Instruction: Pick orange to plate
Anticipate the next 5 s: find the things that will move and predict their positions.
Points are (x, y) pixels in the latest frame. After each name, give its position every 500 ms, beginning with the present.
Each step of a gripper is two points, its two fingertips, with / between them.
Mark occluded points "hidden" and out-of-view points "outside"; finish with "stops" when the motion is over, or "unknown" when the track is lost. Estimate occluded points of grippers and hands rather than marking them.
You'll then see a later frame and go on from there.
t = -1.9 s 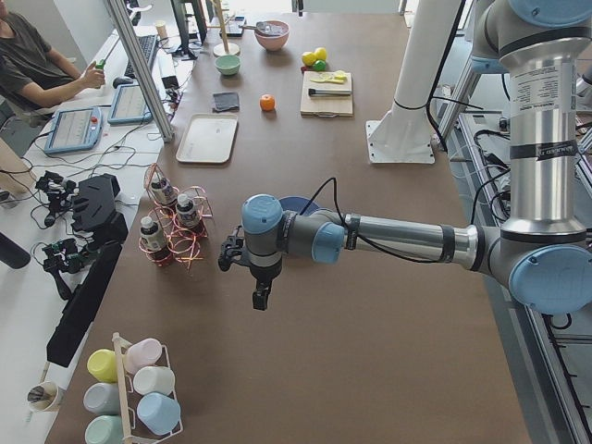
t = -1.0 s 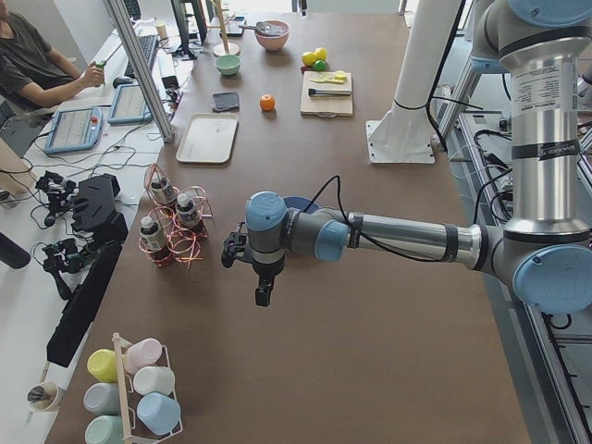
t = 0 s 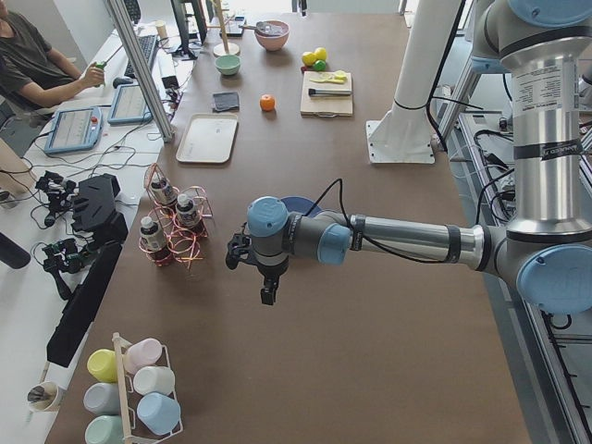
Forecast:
blue plate: (294, 222) (294, 222) (294, 222) (294, 222) (294, 222) (294, 222) (289, 198) (283, 167) (283, 143) (298, 135) (308, 131)
left gripper: (265, 303)/(270, 304) (268, 300)/(274, 301) (276, 292)/(281, 293) (282, 283)/(286, 282) (286, 271)/(289, 269) (290, 260)/(292, 255) (291, 230)/(292, 224) (291, 194)/(291, 189) (295, 166)/(295, 161) (310, 156)/(309, 151) (317, 151)/(316, 146)
right gripper: (302, 16)/(305, 16) (302, 16)/(305, 16) (302, 18)/(305, 18) (302, 19)/(305, 19) (302, 21)/(305, 21) (302, 22)/(305, 22) (294, 32)/(297, 31) (284, 45)/(285, 43) (275, 61)/(276, 58) (268, 86)/(269, 82) (266, 102)/(266, 98)

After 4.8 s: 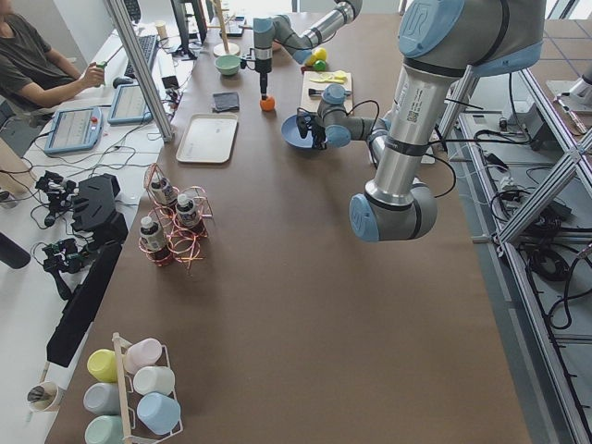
orange: (267, 103) (271, 103) (275, 103) (278, 103) hidden hidden hidden (316, 130) stops
left gripper: (319, 150)/(318, 145) (312, 153)/(312, 148) (306, 155)/(307, 151) (298, 160)/(299, 157) (286, 173)/(287, 169) (276, 183)/(277, 179) (271, 186)/(272, 183) (265, 190)/(267, 187) (258, 242)/(262, 241) (251, 303)/(257, 304) (255, 312)/(261, 314)
right gripper: (264, 102)/(265, 97) (269, 103)/(270, 98) (274, 104)/(275, 99) (282, 108)/(283, 103) (300, 119)/(301, 114) (308, 121)/(309, 116) (298, 103)/(299, 98) (287, 86)/(288, 81) (291, 53)/(293, 50) (297, 17)/(300, 17) (301, 13)/(304, 13)

